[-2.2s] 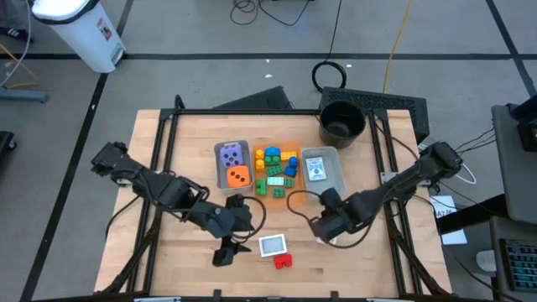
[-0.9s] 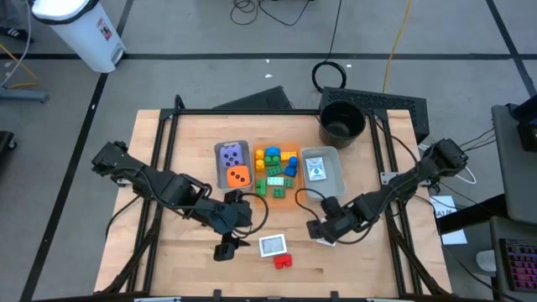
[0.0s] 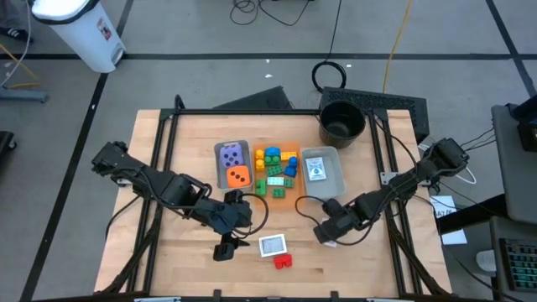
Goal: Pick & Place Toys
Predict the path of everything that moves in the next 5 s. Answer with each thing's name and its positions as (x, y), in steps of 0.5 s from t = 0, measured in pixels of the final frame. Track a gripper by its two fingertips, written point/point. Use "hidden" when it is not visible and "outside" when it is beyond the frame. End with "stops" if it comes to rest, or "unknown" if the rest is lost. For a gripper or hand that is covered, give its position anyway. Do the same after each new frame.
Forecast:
white card box: (330, 235) (330, 232) (330, 224) (330, 214) stops
robot's left gripper: (253, 225)/(250, 245) (252, 225)/(250, 245) (253, 221)/(253, 241) (257, 213)/(258, 232) (256, 209)/(256, 229) (246, 207)/(247, 226) stops
robot's right gripper: (322, 235)/(333, 230) (329, 229)/(336, 221) (331, 222)/(334, 214) (329, 208)/(333, 203) (325, 215)/(327, 212) (317, 234)/(317, 234) (337, 227)/(337, 227) (338, 217)/(343, 215) (331, 216)/(349, 209) (323, 214)/(343, 208) (320, 211)/(339, 205)

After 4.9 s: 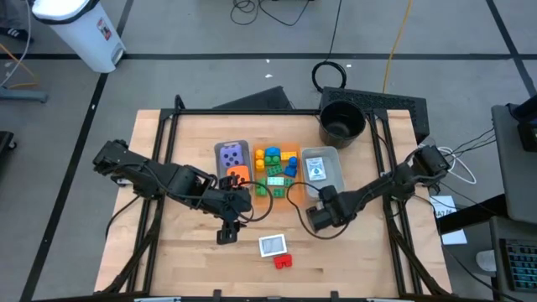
white card box: (330, 212) (330, 212) (331, 212) (327, 200) (323, 185) (318, 170) stops
robot's left gripper: (246, 207)/(247, 226) (247, 205)/(248, 224) (247, 204)/(248, 222) (250, 204)/(251, 223) (258, 200)/(259, 218) (262, 181)/(267, 197) (262, 179)/(267, 194) (258, 184)/(259, 200) stops
robot's right gripper: (319, 211)/(339, 206) (321, 210)/(339, 204) (322, 211)/(337, 205) (309, 201)/(322, 199) (308, 164)/(320, 163) (310, 163)/(324, 159) (308, 166)/(322, 163) stops

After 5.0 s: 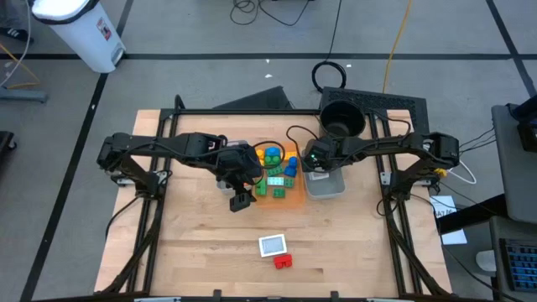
red toy block: (283, 261) (283, 261) (283, 261) (283, 261) (283, 261) (283, 261) hidden hidden hidden hidden (298, 223)
robot's left gripper: (254, 184)/(256, 200) (255, 184)/(256, 200) (255, 184)/(256, 201) (252, 189)/(252, 205) (259, 208)/(261, 225) (271, 217)/(274, 234) (271, 214)/(275, 231) (270, 214)/(274, 231) (270, 214)/(273, 230) (269, 214)/(274, 230) (280, 212)/(282, 230)
robot's right gripper: (308, 166)/(325, 164) (304, 157)/(319, 156) (286, 161)/(291, 159) (281, 205)/(278, 202) (300, 256)/(300, 234) (295, 273)/(290, 251) (288, 267)/(284, 248) (290, 262)/(288, 249) (288, 258)/(287, 248) (289, 261)/(288, 253) (287, 223)/(287, 216)

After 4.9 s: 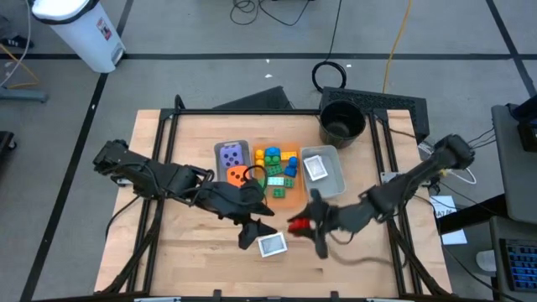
red toy block: (299, 226) (294, 211) (292, 209) (292, 204) (291, 199) (290, 196) (289, 194) (288, 189) (285, 179) (284, 175) (289, 184)
robot's left gripper: (275, 215)/(278, 232) (286, 200)/(289, 219) (286, 200)/(289, 218) (297, 200)/(298, 217) (299, 199)/(300, 214) (292, 195)/(293, 209) (291, 198)/(292, 206) (292, 196)/(292, 204) (282, 180)/(284, 188) (282, 176)/(282, 184) (286, 185)/(286, 193)
robot's right gripper: (287, 232)/(287, 224) (282, 210)/(282, 203) (283, 209)/(282, 202) (282, 203)/(280, 196) (280, 201)/(279, 194) (280, 202)/(278, 195) (279, 200)/(277, 193) (286, 194)/(284, 185) (312, 176)/(310, 162) (306, 172)/(308, 162) (310, 157)/(315, 151)

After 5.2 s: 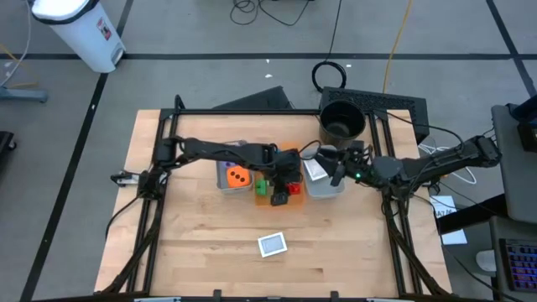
robot's left gripper: (288, 189)/(288, 195) (290, 193)/(290, 199) (290, 193)/(290, 200) (289, 189)/(290, 200) (287, 180)/(289, 193) (276, 175)/(275, 188) (261, 201)/(261, 216) (256, 209)/(257, 226) (255, 212)/(256, 228) (255, 212)/(256, 228) (256, 208)/(258, 224)
robot's right gripper: (314, 155)/(318, 150) (314, 155)/(318, 150) (315, 154)/(318, 150) (315, 155)/(318, 150) (315, 155)/(318, 150) (313, 175)/(313, 169) (284, 218)/(284, 209) (276, 256)/(271, 245) (271, 251)/(267, 234) stops

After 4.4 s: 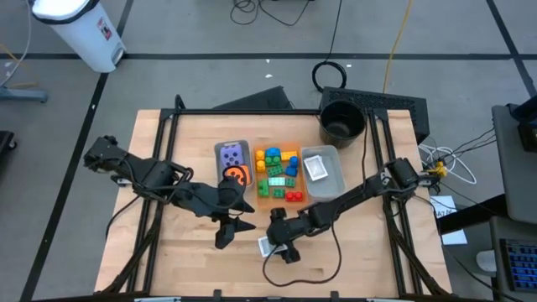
blue-grey card box with white border: (273, 245) (272, 243) (272, 242) (271, 241) (270, 224) (283, 184) (306, 160) (313, 163) stops
robot's left gripper: (255, 212)/(256, 228) (256, 208)/(258, 224) (256, 208)/(258, 224) (256, 208)/(258, 224) (256, 208)/(258, 223) (255, 194)/(257, 210) (236, 153)/(239, 168) (231, 136)/(234, 151) stops
robot's right gripper: (274, 253)/(268, 232) (274, 255)/(269, 233) (274, 252)/(269, 230) (277, 250)/(274, 229) (272, 244)/(269, 225) (279, 191)/(287, 174) (296, 168)/(311, 162) (310, 169)/(326, 166) stops

